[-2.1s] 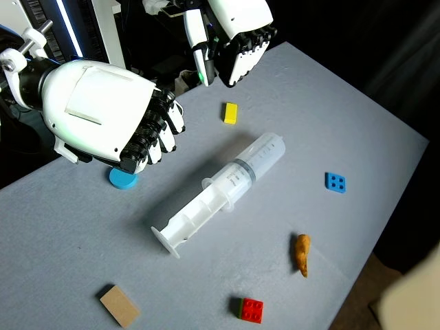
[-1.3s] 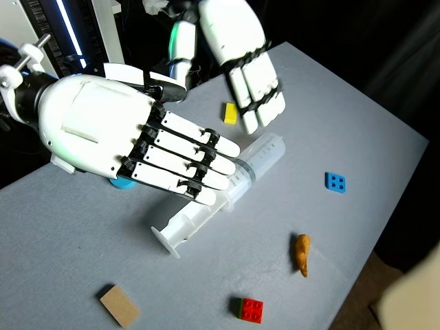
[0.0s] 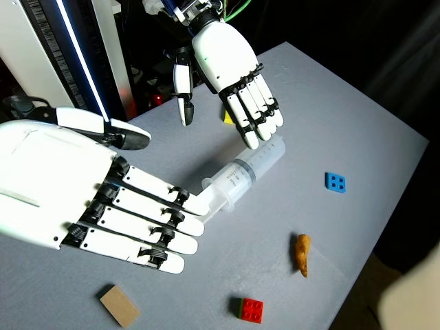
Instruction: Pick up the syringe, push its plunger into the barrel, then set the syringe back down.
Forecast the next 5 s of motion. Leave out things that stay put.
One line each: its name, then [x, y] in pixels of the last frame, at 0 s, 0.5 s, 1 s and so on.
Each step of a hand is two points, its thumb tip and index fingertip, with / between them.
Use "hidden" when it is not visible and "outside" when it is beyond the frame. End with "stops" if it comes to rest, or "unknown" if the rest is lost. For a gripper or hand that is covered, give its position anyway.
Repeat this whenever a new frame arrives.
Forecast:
left robot hand: [151, 140]/[209, 208] [152, 138]/[210, 208] [153, 137]/[210, 208] [154, 135]/[211, 208] [155, 133]/[212, 206] [156, 131]/[214, 204] [156, 129]/[214, 202] [157, 127]/[214, 201] stops
right robot hand: [186, 126]/[254, 148] [190, 133]/[254, 154] [193, 140]/[254, 159] [196, 147]/[254, 164] [197, 155]/[254, 173] [198, 162]/[253, 181] [203, 168]/[257, 186] [205, 175]/[258, 195] [206, 179]/[257, 201] [208, 179]/[260, 202] [211, 178]/[259, 202]

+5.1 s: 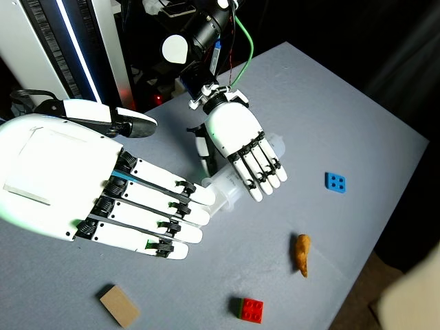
large clear plastic syringe: [223, 190] [222, 189] [219, 188] [216, 192] [223, 192] [230, 191] [237, 189] [243, 186] [250, 184] [250, 184] [253, 186]
left robot hand: [157, 124]/[216, 199] [157, 124]/[217, 199] [159, 124]/[217, 199] [173, 117]/[234, 197] [175, 94]/[231, 182] [178, 70]/[229, 167] [180, 65]/[220, 172] [181, 86]/[202, 207] [182, 108]/[184, 242] [177, 123]/[165, 255] [166, 153]/[136, 278]
right robot hand: [212, 177]/[259, 201] [219, 172]/[253, 195] [214, 172]/[248, 193] [212, 175]/[245, 201] [223, 174]/[253, 203] [233, 173]/[260, 205] [241, 170]/[268, 205] [246, 166]/[278, 201] [252, 162]/[287, 197] stops

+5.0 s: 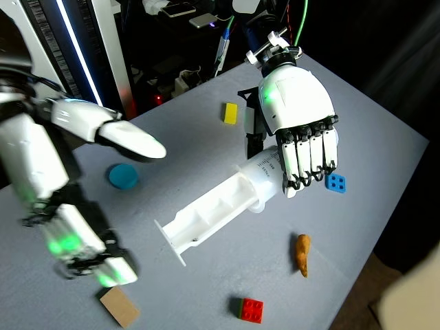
large clear plastic syringe: [253, 186] [260, 185] [267, 184] [280, 178] [295, 170] [309, 162] [302, 164] [274, 165] [253, 172] [250, 177] [248, 183]
left robot hand: [166, 153]/[136, 278] [192, 153]/[167, 271] [219, 152]/[199, 263] [242, 138]/[230, 246] [264, 120]/[262, 225] [287, 102]/[294, 205] [272, 86]/[288, 204] [244, 89]/[269, 214] [207, 115]/[231, 217] [195, 121]/[227, 204] [183, 126]/[224, 191]
right robot hand: [254, 162]/[289, 197] [259, 164]/[297, 197] [264, 165]/[304, 196] [269, 165]/[311, 194] [274, 164]/[318, 192] [278, 164]/[325, 190] [268, 162]/[313, 194] [244, 163]/[280, 198] [232, 168]/[262, 200] [230, 172]/[258, 204] [228, 176]/[255, 208]

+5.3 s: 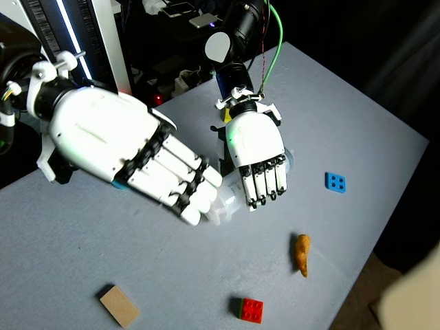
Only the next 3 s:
large clear plastic syringe: [246, 186] [242, 186] [238, 185] stops
left robot hand: [175, 129]/[221, 183] [176, 130]/[221, 185] [176, 131]/[220, 186] [175, 133]/[219, 188] [174, 134]/[217, 190] [171, 138]/[204, 191] [159, 148]/[173, 180]
right robot hand: [226, 179]/[252, 210] [213, 174]/[252, 218] [201, 169]/[251, 226] [229, 159]/[295, 199] [252, 149]/[331, 173] [259, 138]/[325, 155] [267, 135]/[294, 133]

